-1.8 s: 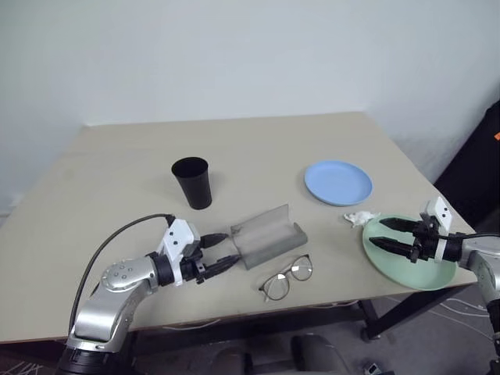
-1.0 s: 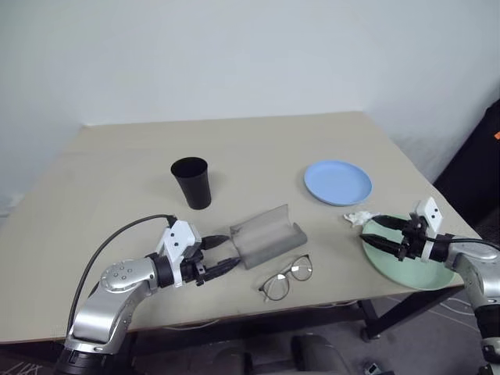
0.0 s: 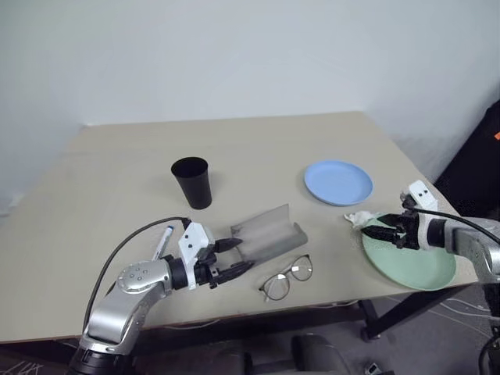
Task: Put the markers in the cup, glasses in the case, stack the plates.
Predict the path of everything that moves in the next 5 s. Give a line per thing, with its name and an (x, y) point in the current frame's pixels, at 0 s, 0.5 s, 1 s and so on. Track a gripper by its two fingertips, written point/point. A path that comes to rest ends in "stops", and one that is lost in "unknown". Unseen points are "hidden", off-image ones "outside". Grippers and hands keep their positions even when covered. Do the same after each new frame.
green plate: (409, 252) (409, 252) (401, 241) (393, 227) (398, 218) (406, 192) (414, 166) (388, 153) (359, 167) (339, 178) (338, 181)
crumpled white tissue: (360, 218) (360, 218) (354, 216) (349, 212) (353, 212) stops
left gripper: (243, 241)/(255, 262) (245, 240)/(257, 261) (246, 239)/(259, 261) (248, 239)/(260, 261) (249, 239)/(262, 259) (251, 236)/(264, 256) (252, 233)/(266, 253) (254, 225)/(268, 245) (254, 214)/(270, 233) (255, 207)/(271, 226) (256, 208)/(272, 227)
right gripper: (376, 218)/(360, 230) (373, 232)/(359, 243) (373, 239)/(363, 248) (374, 234)/(368, 241) (377, 224)/(372, 232) (383, 198)/(378, 206) (389, 172)/(384, 180) (371, 168)/(365, 175) (350, 181)/(345, 188) (336, 187)/(330, 196) (346, 185)/(340, 194)

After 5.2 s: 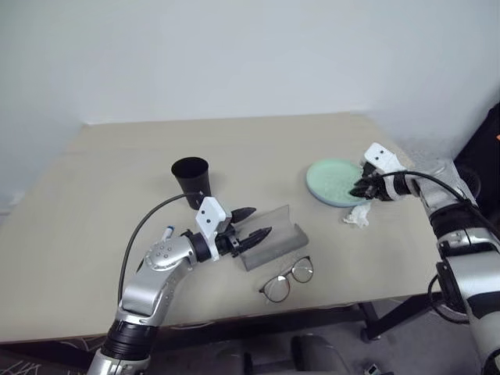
crumpled white tissue: (355, 213) (355, 213) (363, 211) (373, 208) (370, 198) (348, 192) (337, 190) stops
left gripper: (256, 209)/(273, 227) (259, 210)/(274, 230) (259, 211)/(274, 230) (258, 212)/(274, 231) (258, 212)/(274, 232) (257, 213)/(273, 232) (261, 219)/(274, 239) (271, 236)/(278, 259) (278, 247)/(284, 268) (285, 259)/(291, 280) (287, 258)/(293, 278)
right gripper: (354, 184)/(349, 192) (362, 209)/(356, 216) (370, 209)/(365, 214) (380, 207)/(376, 211) (381, 190)/(375, 196) (365, 174)/(356, 185) (349, 174)/(340, 189) (338, 211)/(334, 229) (332, 216)/(328, 236) (329, 219)/(327, 238) (328, 231)/(327, 251)

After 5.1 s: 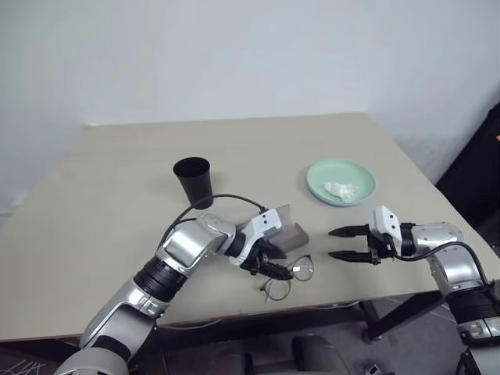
eyeglasses: (287, 277) (287, 277) (287, 277) (287, 277) (289, 277) (289, 277) (290, 277) (292, 276) (296, 253) (289, 222) (278, 226)
left gripper: (287, 257)/(294, 277) (290, 259)/(297, 280) (290, 264)/(294, 279) (291, 270)/(292, 275) (294, 259)/(295, 264) (294, 248)/(296, 258) (291, 262)/(293, 273) (292, 267)/(294, 271) (296, 245)/(297, 249) (288, 215)/(289, 219) (277, 219)/(278, 223)
right gripper: (328, 234)/(327, 254) (328, 242)/(327, 264) (330, 237)/(328, 260) (332, 240)/(330, 261) (331, 239)/(329, 260) (330, 236)/(327, 258) (328, 235)/(326, 256) (329, 234)/(326, 255) (330, 234)/(326, 254) (330, 231)/(326, 251) (329, 229)/(325, 249)

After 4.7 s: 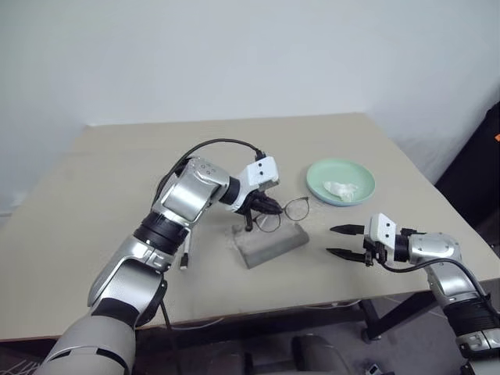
eyeglasses: (282, 215) (275, 233) (272, 232) (270, 238) (271, 244) (270, 246) (270, 246) hidden hidden hidden hidden
gray glasses case: (268, 237) (268, 237) (268, 237) (268, 237) (271, 238) (273, 242) (273, 242) (275, 247) (276, 251) stops
left gripper: (281, 208)/(282, 212) (274, 226)/(275, 230) (270, 225)/(271, 229) (270, 230)/(270, 235) (270, 237)/(272, 243) (278, 223)/(281, 237) (270, 196)/(272, 201) (269, 219)/(270, 223) (267, 242)/(269, 246) (250, 240)/(256, 244) (222, 230)/(236, 234)

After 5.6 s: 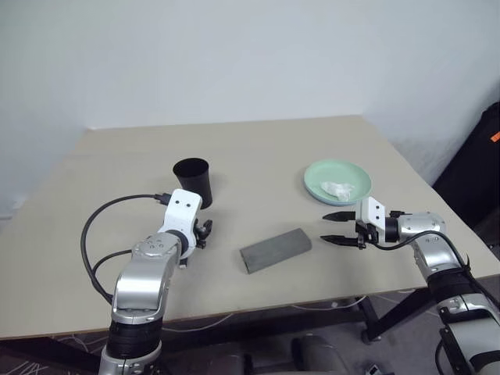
white marker with black band: (184, 249) (184, 249) (184, 248) (219, 206) (199, 129) (192, 141) hidden hidden hidden hidden hidden
left gripper: (187, 217)/(211, 221) (177, 232)/(198, 235) (185, 236)/(194, 237) (224, 197)/(228, 199) (195, 126)/(204, 128) (189, 130)/(199, 132) (182, 122)/(201, 127) (144, 131)/(170, 135) (143, 191)/(169, 195) (152, 228)/(173, 232) (164, 234)/(174, 236)

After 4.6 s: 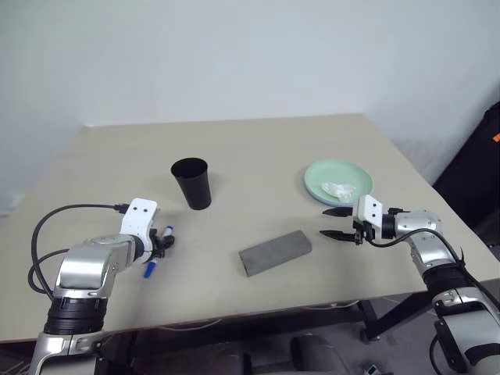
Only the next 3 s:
white marker with blue cap: (159, 250) (162, 248) (176, 213) (190, 177) hidden (191, 182) (191, 182)
left gripper: (154, 234)/(173, 238) (166, 234)/(174, 236) (175, 185)/(187, 189) (183, 137)/(200, 142) (175, 114)/(206, 122) (173, 139)/(206, 150) (198, 212)/(220, 233)
right gripper: (322, 213)/(319, 231) (322, 213)/(319, 231) (321, 211)/(318, 230) (321, 209)/(317, 229) (321, 209)/(317, 228) (326, 207)/(322, 226) (339, 203)/(334, 220)

